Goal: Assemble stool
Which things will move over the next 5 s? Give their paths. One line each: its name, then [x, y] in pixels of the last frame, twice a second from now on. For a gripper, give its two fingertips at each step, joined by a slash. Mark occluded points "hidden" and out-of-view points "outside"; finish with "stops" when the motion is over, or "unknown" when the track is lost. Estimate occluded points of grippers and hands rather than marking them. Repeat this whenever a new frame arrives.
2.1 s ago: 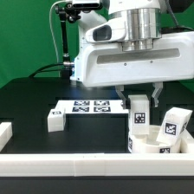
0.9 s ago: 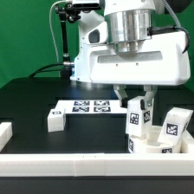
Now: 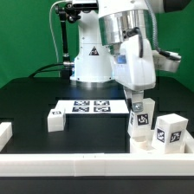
gripper: [133, 108]/[137, 111] [139, 108]/[138, 112] [142, 106]/[137, 112] [144, 104]/[135, 113] [145, 97]/[139, 105] [142, 98]/[153, 106] [144, 98]/[167, 103] [139, 100]/[173, 100] [134, 106]/[169, 102] [130, 108]/[161, 102] [129, 111]/[152, 104]

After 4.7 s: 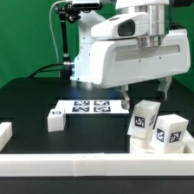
white stool leg: [144, 121] [144, 121] [143, 122] [142, 122] [141, 123] [139, 123] [137, 123] [138, 123] [138, 122] [135, 123] [135, 123]
white stool leg: [170, 134] [170, 134] [170, 134] [170, 134] [171, 134] [172, 134] [173, 134] [174, 134] [172, 134] [169, 134] [169, 134]
gripper: [131, 108]/[158, 101] [128, 112]/[151, 105] [133, 111]/[145, 107] [131, 110]/[146, 107] [130, 110]/[148, 109] [132, 109]/[150, 110] [134, 109]/[148, 111] [139, 109]/[148, 111] [146, 108]/[147, 112] [148, 107]/[146, 113] [145, 97]/[150, 101]

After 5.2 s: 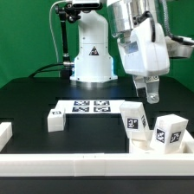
gripper: [143, 98]/[152, 102] [137, 98]/[164, 100] [130, 98]/[166, 98] [124, 103]/[160, 99] [126, 104]/[155, 99] [130, 107]/[149, 101] [129, 113]/[147, 106] [133, 112]/[143, 108] [132, 112]/[144, 109] [130, 111]/[146, 109] [128, 111]/[147, 111]

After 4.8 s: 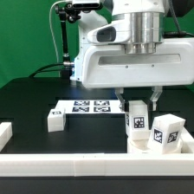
white stool leg: [137, 122] [139, 123] [142, 123] [145, 124] stops
white stool leg: [167, 134] [170, 134] stops
gripper: [129, 111]/[147, 110] [129, 111]/[147, 111] [133, 111]/[147, 113] [137, 110]/[144, 113] [140, 110]/[142, 113] [142, 108]/[143, 115] [143, 98]/[153, 104] [138, 100]/[164, 103] [140, 101]/[176, 101] [139, 102]/[175, 100] [141, 104]/[171, 100]

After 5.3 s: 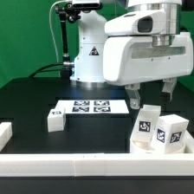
white stool leg: [145, 125] [145, 125] [145, 125] [145, 125] [145, 125] [144, 127] [143, 128] [141, 128] [138, 127] [137, 127] [137, 126]
gripper: [140, 107]/[163, 102] [139, 110]/[155, 103] [138, 114]/[146, 107] [138, 113]/[143, 110] [137, 113]/[144, 110] [132, 113]/[146, 111] [133, 112]/[151, 112] [132, 112]/[151, 112] [134, 111]/[151, 112] [137, 110]/[149, 112] [140, 110]/[146, 112]

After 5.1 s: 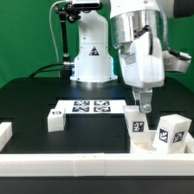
white stool leg: [172, 134] [171, 134] [168, 134] stops
gripper: [141, 109]/[145, 112] [144, 109]/[142, 112] [146, 109]/[139, 111] [141, 100]/[133, 104] [119, 85]/[115, 89] [113, 87]/[113, 91] [76, 90]/[80, 94] [72, 92]/[83, 97] [60, 100]/[86, 104] [56, 101]/[87, 103] [41, 101]/[73, 101]

